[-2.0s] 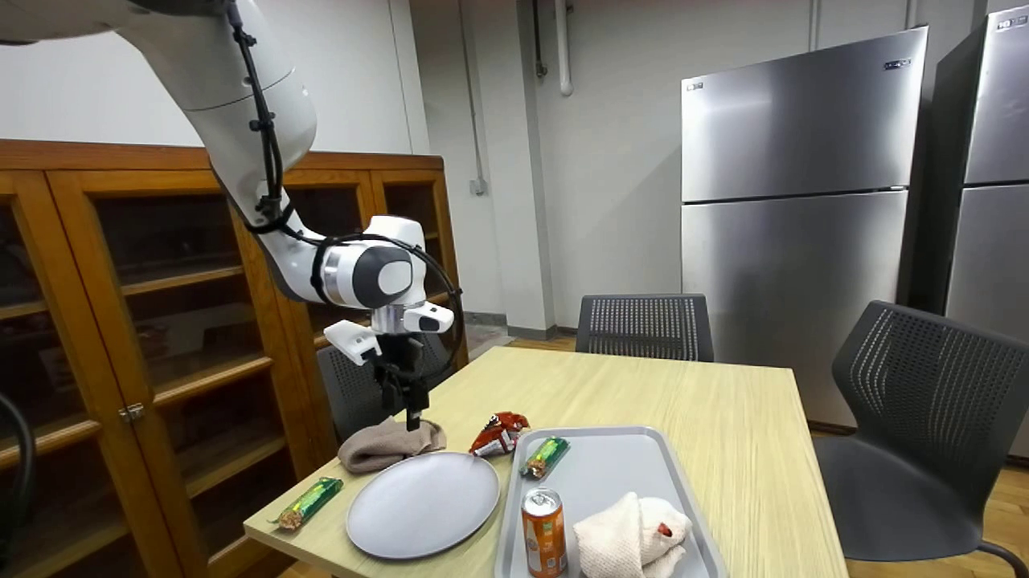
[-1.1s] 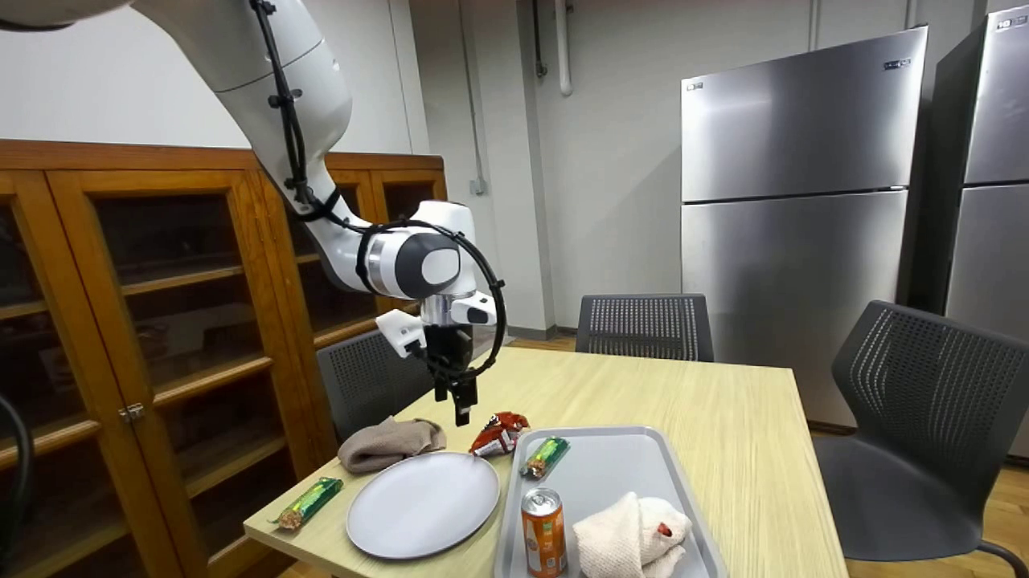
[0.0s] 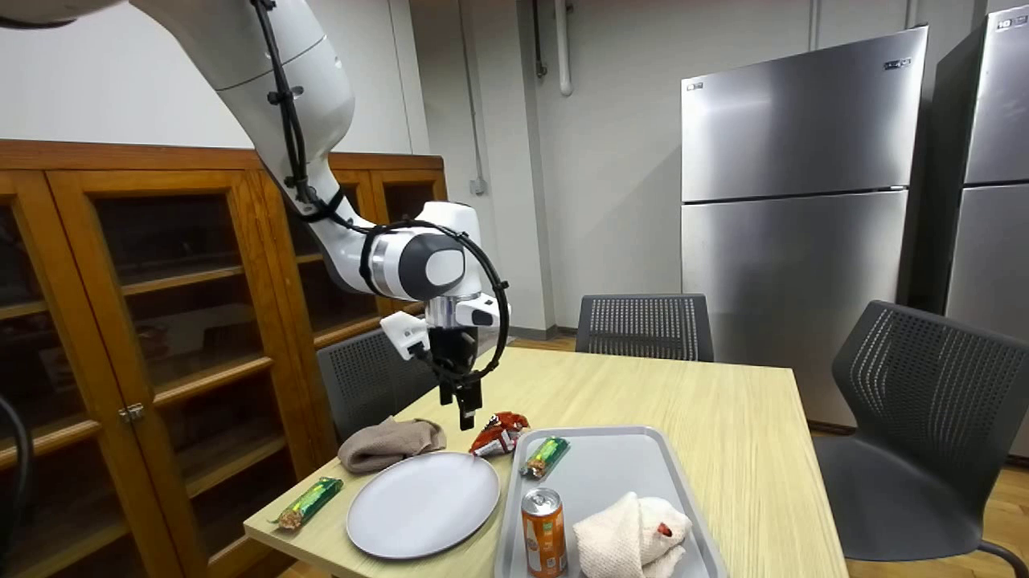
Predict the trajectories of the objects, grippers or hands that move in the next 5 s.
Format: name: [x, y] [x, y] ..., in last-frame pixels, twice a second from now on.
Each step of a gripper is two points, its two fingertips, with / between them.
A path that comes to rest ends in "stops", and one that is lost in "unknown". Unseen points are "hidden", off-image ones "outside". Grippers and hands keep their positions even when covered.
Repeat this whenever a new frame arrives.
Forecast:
gripper: [469, 427]/[447, 404] [491, 409]/[469, 385] [509, 405]/[488, 377] [526, 429]/[508, 397] [524, 450]/[512, 415] [526, 472]/[520, 435] [536, 491]/[530, 453] [543, 511]/[538, 473] [545, 524]/[541, 486] [546, 532]/[542, 494] [547, 533]/[542, 495]

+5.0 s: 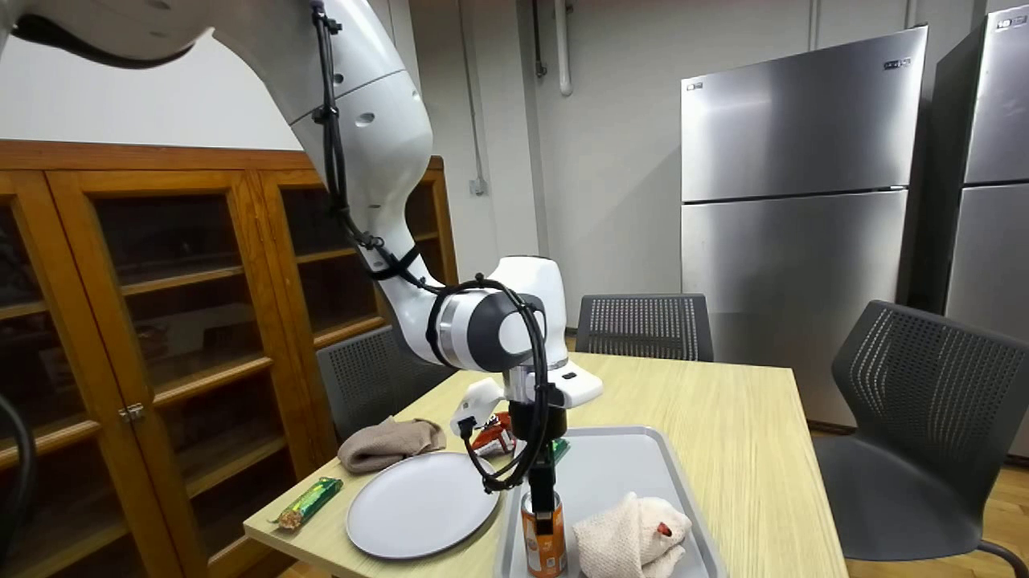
orange soda can: [543, 535] [543, 535] [543, 529] [533, 487] [504, 452] [465, 440] [433, 446] [415, 459] [412, 471] [418, 479] [416, 482]
gripper: [547, 533]/[542, 495] [547, 530]/[544, 503] [547, 527]/[544, 501] [541, 485]/[537, 461] [510, 443]/[505, 422] [469, 432]/[464, 413] [437, 437]/[430, 419] [420, 453]/[412, 436] [422, 458]/[410, 444] [427, 467]/[415, 453] [428, 470]/[415, 455]

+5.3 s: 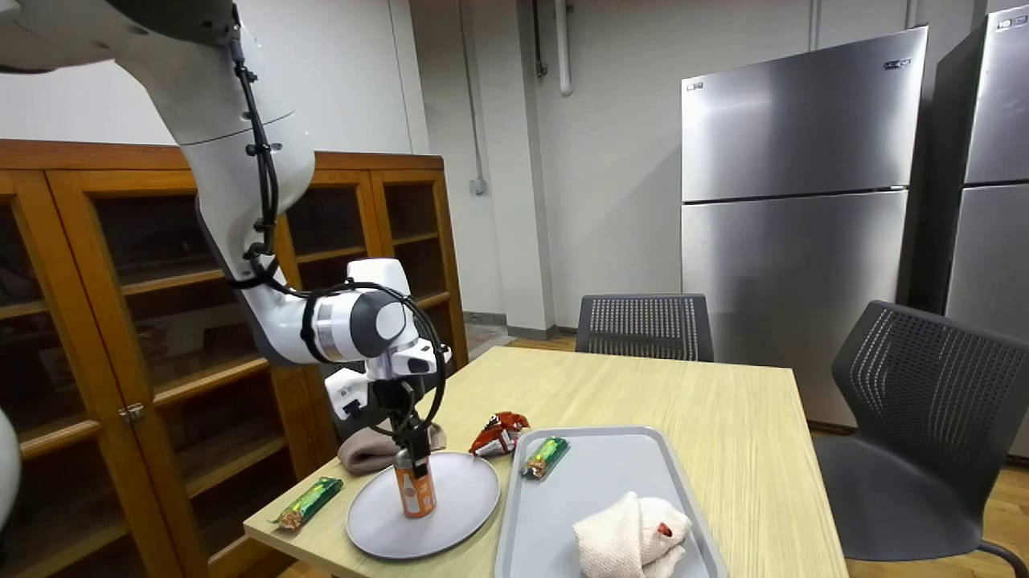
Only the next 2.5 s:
gripper: [423, 472]/[411, 458] [410, 479]/[397, 464] [411, 472]/[391, 451] [408, 448]/[386, 428] [413, 425]/[385, 408] [414, 412]/[379, 399]

